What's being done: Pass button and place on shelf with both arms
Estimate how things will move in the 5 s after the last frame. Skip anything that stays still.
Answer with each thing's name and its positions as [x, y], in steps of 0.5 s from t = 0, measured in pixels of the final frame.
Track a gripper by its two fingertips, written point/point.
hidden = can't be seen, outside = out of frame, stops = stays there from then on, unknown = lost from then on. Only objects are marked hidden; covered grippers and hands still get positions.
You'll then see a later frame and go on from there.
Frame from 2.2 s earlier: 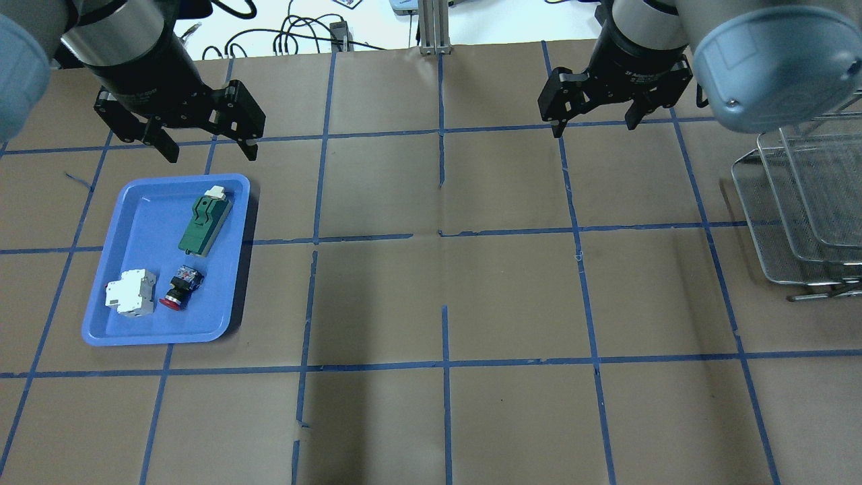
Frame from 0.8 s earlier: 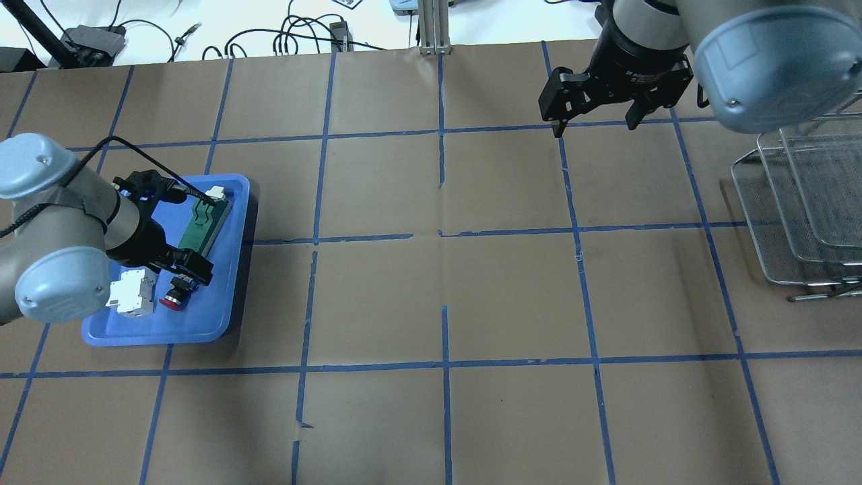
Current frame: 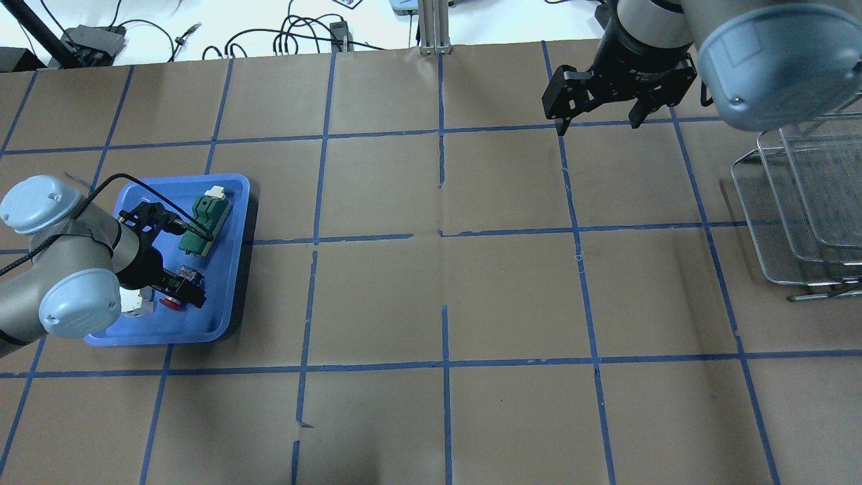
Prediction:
red-capped black push button: [182, 287] [184, 287] [190, 284] [203, 265] [285, 213] [383, 200] [483, 193] [496, 198] [502, 205] stops
robot's left gripper: [164, 287]/[202, 302] [170, 289]/[203, 305] [180, 291]/[194, 298] [195, 274]/[208, 280] [264, 224]/[276, 234] [387, 199]/[397, 216] [467, 195]/[475, 215] [485, 202]/[493, 222] stops
robot's right gripper: [562, 130]/[630, 123] [565, 127]/[633, 121] [615, 101]/[685, 98] [702, 87]/[776, 84] [732, 96]/[797, 101] [702, 95]/[743, 124] [670, 73]/[693, 116] [648, 84]/[664, 130] [574, 124]/[596, 163] [524, 171]/[548, 207] [508, 171]/[531, 210]

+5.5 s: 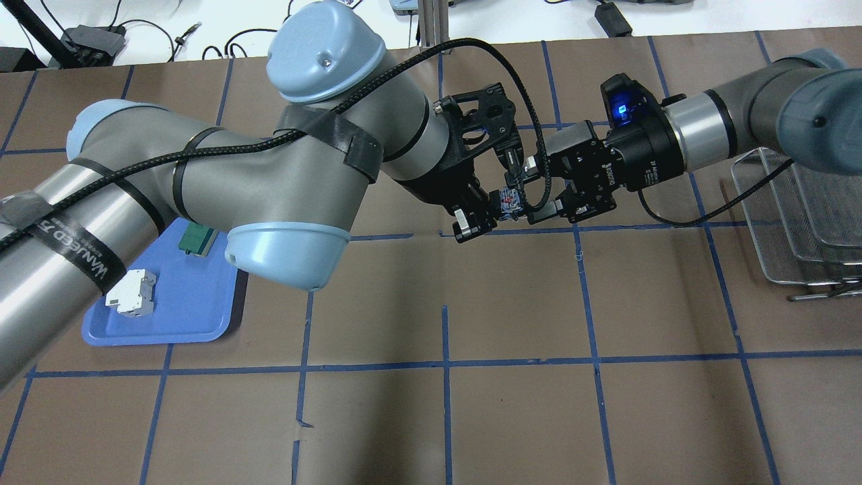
red-capped black push button: [501, 203] [502, 203] [510, 200] [548, 191] [663, 156] [780, 151] [847, 165] [846, 172] stops
robot's left gripper: [483, 204]/[489, 225] [483, 204]/[490, 224] [478, 194]/[491, 232] [433, 172]/[457, 224] [303, 185]/[343, 225] [193, 187]/[253, 203] [175, 180]/[242, 181] [175, 160]/[245, 159] stops
robot's right gripper: [507, 181]/[528, 217] [505, 195]/[514, 209] [508, 191]/[517, 204] [554, 179]/[565, 188] [677, 144]/[692, 147] [806, 134]/[828, 130] outside outside [855, 150]/outside [770, 120]/[838, 114] [635, 104]/[708, 101]

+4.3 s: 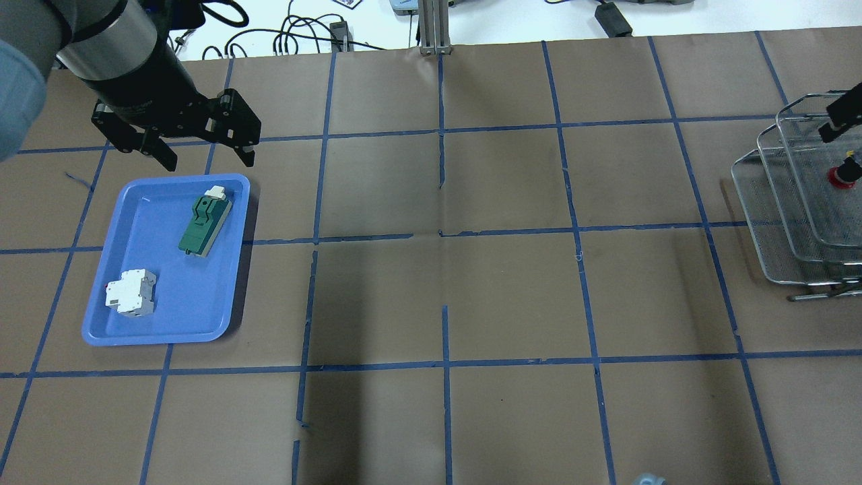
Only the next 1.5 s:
robot's right gripper: [827, 135]/outside [686, 109]/[759, 104] [597, 99]/[670, 98] [576, 101]/[650, 101]

